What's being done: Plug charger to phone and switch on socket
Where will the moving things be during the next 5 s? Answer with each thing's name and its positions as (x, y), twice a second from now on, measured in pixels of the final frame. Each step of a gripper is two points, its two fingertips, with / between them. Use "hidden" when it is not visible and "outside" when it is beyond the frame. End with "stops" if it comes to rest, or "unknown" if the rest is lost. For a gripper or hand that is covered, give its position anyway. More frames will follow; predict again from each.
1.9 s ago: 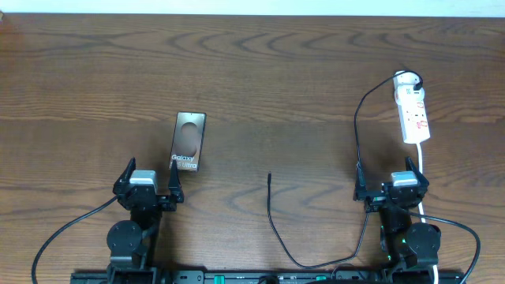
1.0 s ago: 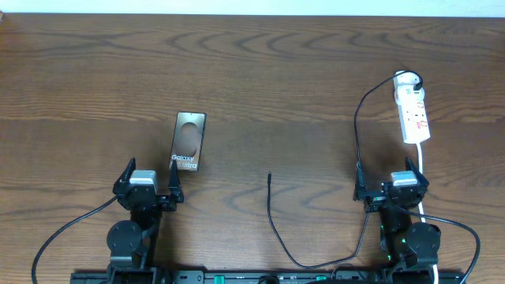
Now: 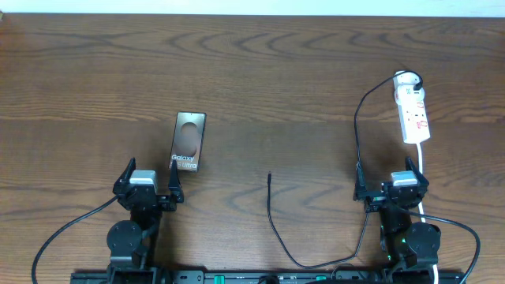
robot's left gripper: (138, 161)/(175, 163) (138, 161)/(175, 163) (138, 161)/(175, 163) (138, 161)/(175, 163) (138, 161)/(175, 163) (138, 157)/(176, 160) (132, 129)/(172, 132) (134, 118)/(173, 121) (146, 120)/(182, 124) (152, 127)/(186, 130) (169, 121)/(201, 126)

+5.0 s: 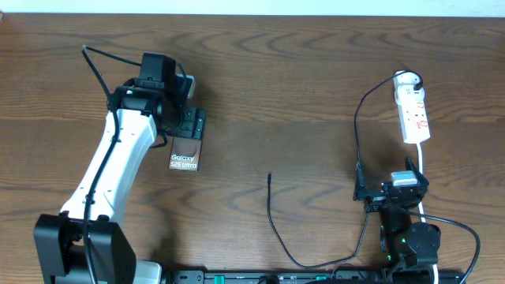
robot's left gripper: (169, 121)/(201, 126) (166, 118)/(203, 125) (166, 124)/(203, 130) (172, 138)/(206, 141) (169, 139)/(204, 141) (172, 143)/(206, 145) stops

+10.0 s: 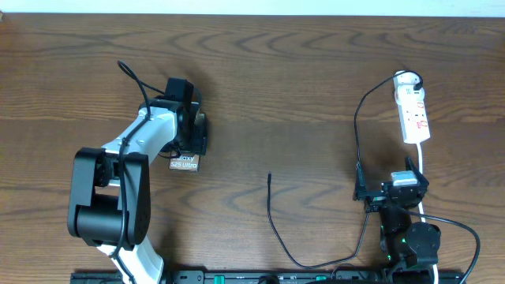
Galaxy smartphone: (188, 141) (188, 141) (185, 123) (198, 124) (224, 132) (240, 137) (243, 137) (240, 137) (225, 139) (194, 148) (191, 149)
robot's left gripper: (176, 147)/(201, 149) (176, 147)/(201, 149) (174, 130)/(199, 132) (184, 131)/(210, 127) (228, 146)/(240, 121) (245, 151)/(250, 119) (246, 152)/(250, 119) (244, 151)/(248, 119) (233, 150)/(238, 119) (196, 162)/(202, 134) (190, 163)/(197, 134)

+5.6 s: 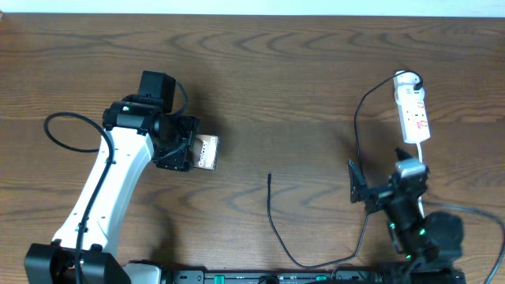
Galaxy smartphone: (186, 150) (186, 150) (186, 150) (186, 149) (190, 150) (194, 151) (197, 152) (202, 154) (207, 156) stops
robot's left gripper: (190, 163)/(196, 135) (190, 162)/(196, 134) (190, 162)/(196, 134) (188, 162)/(193, 134) (195, 164)/(199, 136) (200, 165)/(203, 136) (203, 166)/(205, 137) (211, 168)/(213, 140) (213, 170)/(216, 141) stops
robot's right gripper: (350, 160)/(394, 148) (308, 115)/(326, 99) (281, 113)/(290, 125) (229, 136)/(246, 140) (217, 139)/(238, 145) (212, 144)/(233, 149) (206, 150)/(227, 152) (207, 152)/(223, 153) (209, 152)/(221, 153) stops

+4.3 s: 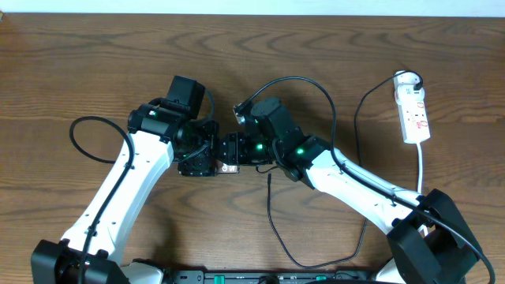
Galaxy smartphone: (208, 157) (208, 157) (209, 158) (209, 158) (209, 158) (210, 158) (216, 157) (225, 155) (259, 129) (267, 95) (252, 93)
robot's left gripper: (214, 170)/(217, 141) (214, 170)/(217, 141) (216, 171)/(219, 142) (217, 171)/(220, 142) (218, 171)/(220, 142) (218, 171)/(220, 142) (217, 174)/(221, 138) (211, 170)/(217, 133) (190, 150)/(204, 116) (207, 113)/(216, 84) (217, 112)/(216, 87)
robot's right gripper: (210, 152)/(221, 152) (211, 151)/(220, 152) (212, 151)/(219, 152) (213, 152)/(218, 152) (214, 151)/(217, 152) (216, 151)/(217, 151) (217, 151)/(217, 151) (232, 147)/(232, 147) (267, 121)/(267, 122) (278, 88)/(278, 89) (270, 81)/(270, 81)

